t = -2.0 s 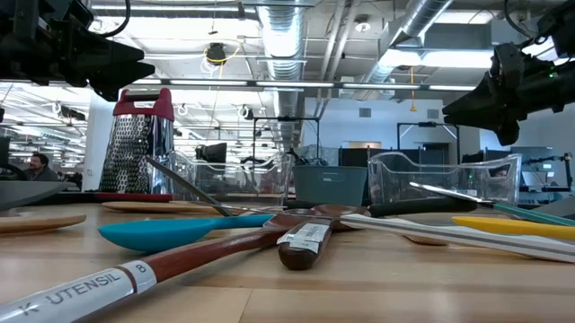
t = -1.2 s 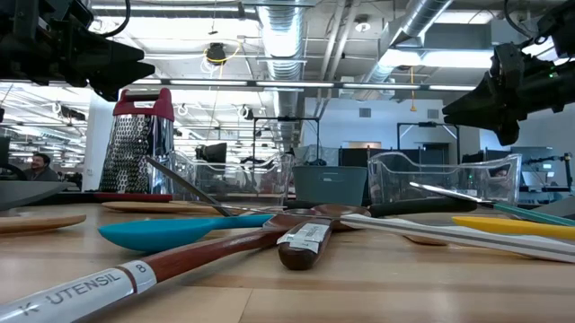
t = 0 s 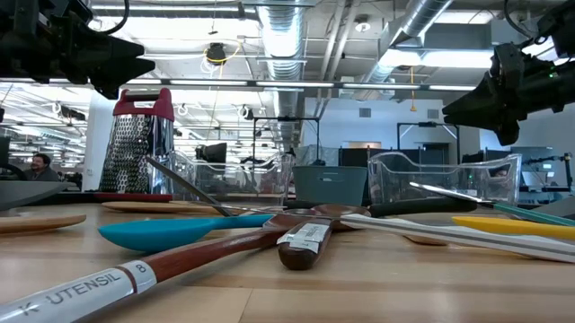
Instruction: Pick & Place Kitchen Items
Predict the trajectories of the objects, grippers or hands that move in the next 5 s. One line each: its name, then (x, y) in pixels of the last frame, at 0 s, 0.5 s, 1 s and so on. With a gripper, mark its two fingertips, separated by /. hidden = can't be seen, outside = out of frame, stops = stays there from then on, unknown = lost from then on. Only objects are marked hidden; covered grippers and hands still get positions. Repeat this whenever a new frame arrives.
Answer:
robot's left gripper: (154, 65)/(144, 53) (154, 64)/(144, 52) (154, 63)/(144, 51) (154, 63)/(144, 50) (154, 63)/(144, 51) (154, 63)/(144, 51) (154, 64)/(144, 52) (156, 74)/(146, 62) (158, 85)/(148, 73) stops
robot's right gripper: (442, 113)/(444, 120) (442, 112)/(443, 119) (440, 97)/(440, 105) (433, 80)/(432, 89) (417, 64)/(415, 74) (390, 54)/(388, 62) (341, 70)/(341, 75) (313, 81)/(313, 84) (327, 119)/(323, 124) (339, 170)/(333, 173) (329, 179)/(322, 180)

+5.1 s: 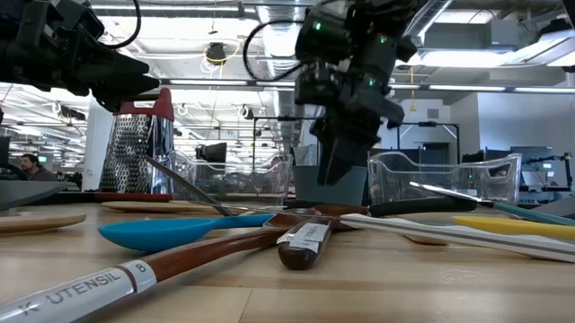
metal spatula with black handle: (259, 195) (259, 195) (259, 195) (259, 195) (263, 163) (285, 95) (337, 73) (381, 88) (414, 124) (414, 137) (415, 148)
robot's right gripper: (330, 185)/(322, 185) (337, 221)/(329, 219) (336, 219)/(331, 218) (336, 220)/(332, 218) (338, 189)/(333, 190) (350, 113)/(347, 117) (369, 65)/(370, 67) (417, 106)/(419, 106) (449, 136)/(453, 135) (444, 149)/(448, 147) (450, 160)/(454, 158)

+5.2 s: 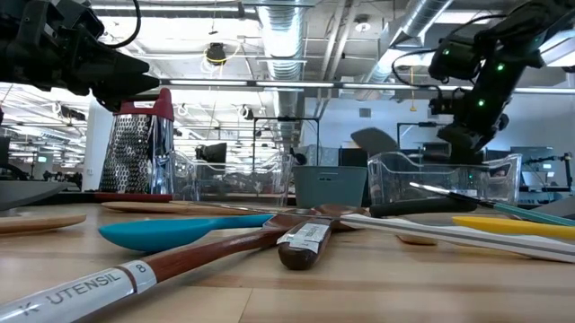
metal spatula with black handle: (415, 153) (419, 162) (423, 172) (426, 178) stops
robot's right gripper: (452, 168)/(456, 165) (458, 188)/(461, 184) (454, 184)/(461, 176) (424, 153)/(429, 150) (382, 108)/(385, 112) (348, 33)/(348, 37) (352, 58)/(352, 59) (352, 58)/(352, 59) (352, 58)/(352, 59) (361, 76)/(361, 76) (401, 59)/(401, 59)

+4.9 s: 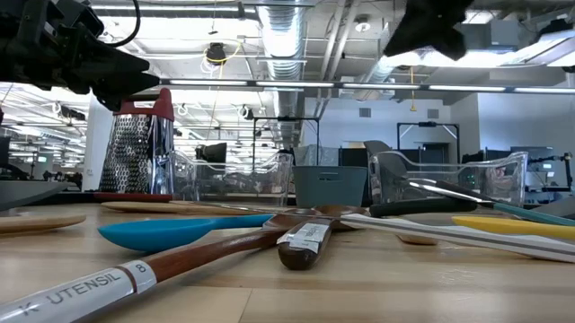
robot's left gripper: (158, 81)/(149, 68) (159, 80)/(149, 69) (159, 82)/(150, 71) (160, 106)/(151, 97) (159, 120)/(150, 113) (160, 118)/(151, 110) stops
robot's right gripper: (387, 55)/(387, 55) (443, 75)/(443, 75) (481, 105)/(481, 105) (504, 133)/(504, 133) (493, 135)/(493, 135) (478, 146)/(482, 147) (483, 157)/(503, 161) (488, 182)/(507, 187) (484, 201)/(503, 208) (476, 200)/(494, 205) (480, 200)/(497, 205)

